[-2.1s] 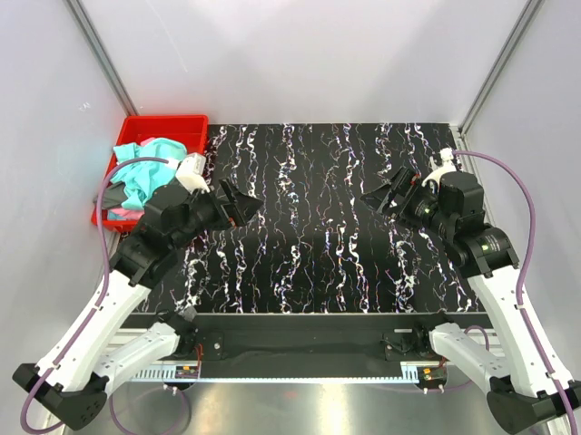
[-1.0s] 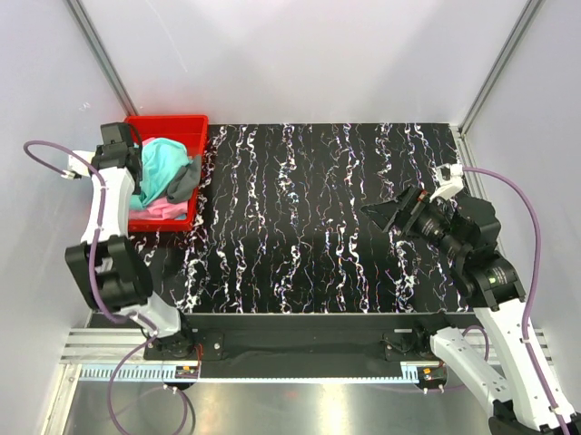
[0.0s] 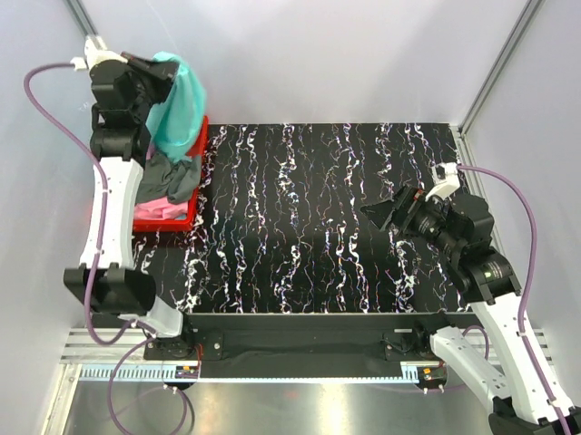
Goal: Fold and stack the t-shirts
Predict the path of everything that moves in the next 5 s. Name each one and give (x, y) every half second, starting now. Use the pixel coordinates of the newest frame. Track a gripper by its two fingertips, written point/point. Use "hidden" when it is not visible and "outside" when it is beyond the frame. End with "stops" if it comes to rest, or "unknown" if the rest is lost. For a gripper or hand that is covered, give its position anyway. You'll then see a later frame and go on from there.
turquoise t-shirt: (176, 109) (289, 185) (314, 230) (314, 230) (313, 229) (332, 224) (332, 218) (332, 217) (334, 217) (332, 215) (317, 213)
robot's left gripper: (177, 63)/(177, 63) (306, 209)/(318, 208) (243, 220)/(264, 211) (237, 219)/(255, 209) (243, 206)/(250, 201) (266, 218)/(270, 216) (232, 214)/(243, 207) (231, 209)/(242, 204) (238, 204)/(238, 204) (241, 133)/(241, 133) (189, 115)/(189, 115)
robot's right gripper: (362, 208)/(383, 211) (373, 213)/(397, 221) (353, 222)/(369, 228) (354, 253)/(369, 260) (358, 254)/(368, 259) (387, 236)/(387, 236) (403, 227)/(403, 227) (401, 229)/(401, 229) (400, 230)/(400, 230) (412, 173)/(412, 173) (457, 180)/(457, 180)

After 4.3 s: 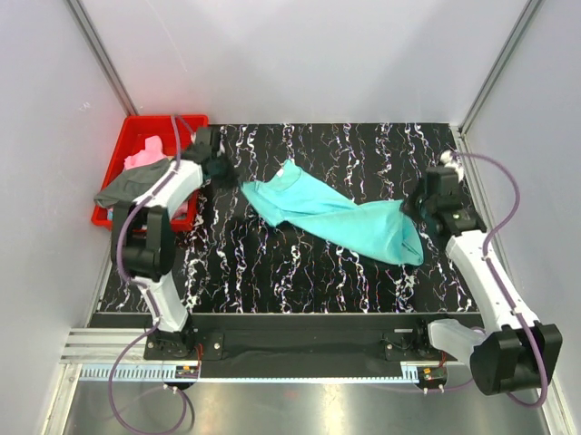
turquoise t-shirt: (337, 216) (322, 213) (308, 211) (300, 206) (294, 230) (308, 202) (339, 135) (327, 159) (329, 209) stops
robot's left gripper: (242, 184)/(242, 184) (196, 102)/(196, 102) (203, 100)/(203, 100) (198, 100)/(198, 100) (168, 140)/(168, 140) (224, 67)/(224, 67) (235, 57)/(235, 57) (248, 180)/(248, 180) (239, 245)/(239, 245) (234, 251)/(234, 251) (243, 217)/(243, 217)
robot's right gripper: (403, 205)/(403, 205) (443, 167)/(443, 167) (443, 171)/(443, 171) (450, 156)/(450, 156) (456, 215)/(456, 215) (415, 123)/(415, 123) (456, 70)/(456, 70) (433, 191)/(433, 191) (413, 251)/(413, 251) (417, 255)/(417, 255) (424, 254)/(424, 254)

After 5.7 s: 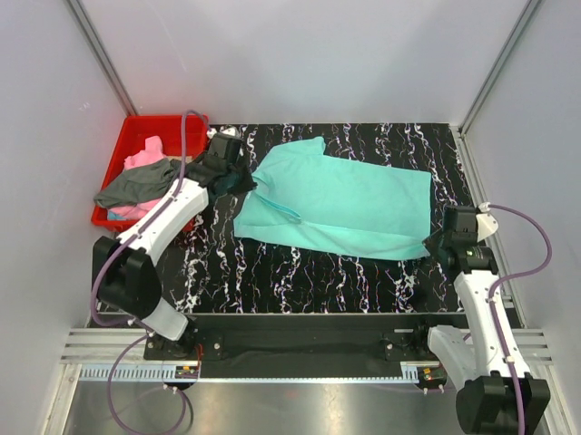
turquoise t-shirt: (333, 203) (336, 204) (337, 204) (337, 202) (337, 201) (338, 201) (337, 203) (332, 206) (324, 213) stops
robot's left gripper: (254, 186)/(254, 186) (268, 174)/(268, 174) (270, 176)/(270, 176) (261, 172)/(268, 170) (259, 186)/(273, 182) (256, 217)/(268, 214) (256, 209)/(270, 205) (259, 230)/(271, 226) (256, 216)/(273, 210) (238, 152)/(252, 148) (247, 162)/(260, 157)
robot's right gripper: (431, 243)/(431, 243) (430, 246)/(430, 246) (431, 244)/(431, 244) (428, 234)/(433, 238) (429, 220)/(432, 223) (428, 243)/(431, 248) (431, 224)/(440, 235) (428, 202)/(438, 212) (422, 188)/(431, 197) (410, 173)/(418, 178) (405, 173)/(411, 176)

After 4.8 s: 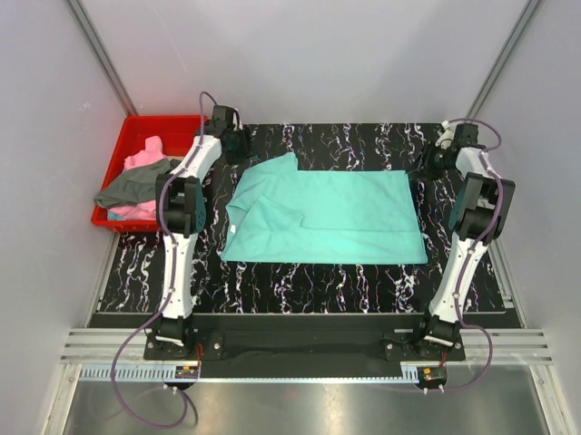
robot's left gripper: (245, 162)/(258, 158) (257, 162)/(265, 159) (269, 156)/(269, 156) (252, 151)/(258, 149) (247, 165)/(257, 163) (257, 167)/(259, 166) (262, 156)/(262, 156) (257, 153)/(257, 153) stops
robot's right gripper: (407, 172)/(414, 176) (403, 166)/(409, 170) (404, 168)/(404, 168) (404, 169)/(404, 169) (404, 169)/(404, 169) (404, 168)/(404, 168) (405, 165)/(405, 165) (411, 162)/(411, 162) (402, 164)/(407, 167) stops

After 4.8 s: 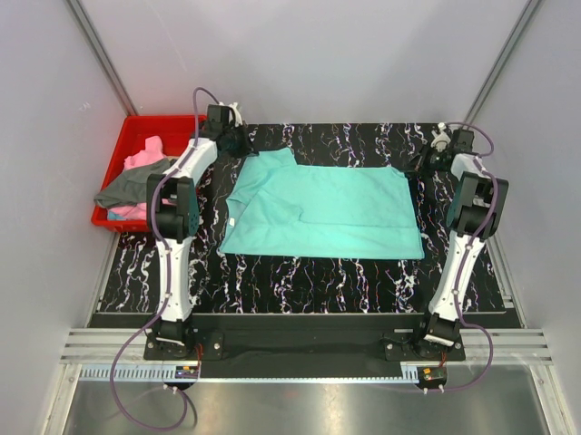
turquoise t-shirt: (320, 208) (321, 209) (320, 214) (320, 220) (320, 224) (320, 226) stops
robot's left gripper: (257, 153)/(257, 153) (253, 156)/(253, 156) (247, 168)/(247, 168) (248, 189)/(248, 189) (247, 202)/(247, 202) (250, 211)/(250, 211) (249, 215)/(249, 215) (244, 219)/(245, 219) (234, 223)/(245, 222) (241, 215)/(256, 213) (240, 207)/(254, 205)
robot's right gripper: (401, 170)/(401, 170) (409, 159)/(409, 159) (413, 174)/(413, 174) (415, 193)/(415, 193) (416, 204)/(416, 204) (413, 216)/(419, 221) (413, 213)/(420, 220) (415, 225)/(415, 225) (416, 214)/(419, 216) (403, 216)/(405, 219) (404, 203)/(409, 207)

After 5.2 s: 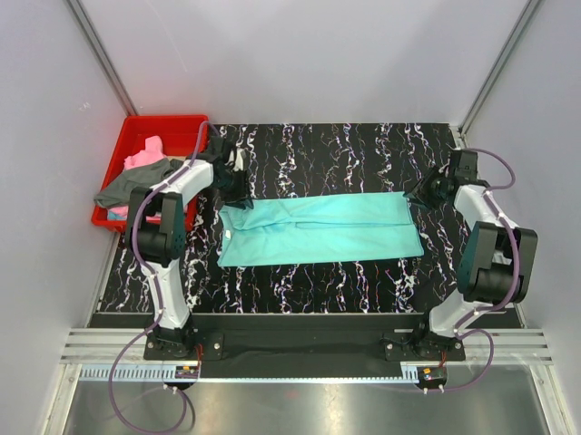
robot's left gripper: (245, 208)/(252, 206) (256, 214)/(257, 214) (234, 223)/(247, 222) (237, 200)/(251, 197) (236, 200)/(249, 197) (235, 197)/(246, 194) (237, 215)/(250, 211) (254, 205)/(266, 201) (262, 211)/(273, 208) (250, 222)/(262, 219) (241, 223)/(252, 221)
robot's right gripper: (405, 195)/(409, 199) (354, 195)/(361, 198) (319, 203)/(326, 204) (291, 194)/(296, 194) (281, 200)/(283, 200) (278, 217)/(280, 217) (287, 231)/(289, 230) (290, 219)/(293, 218) (292, 216)/(295, 215) (296, 219)/(299, 218) (293, 224)/(295, 224)

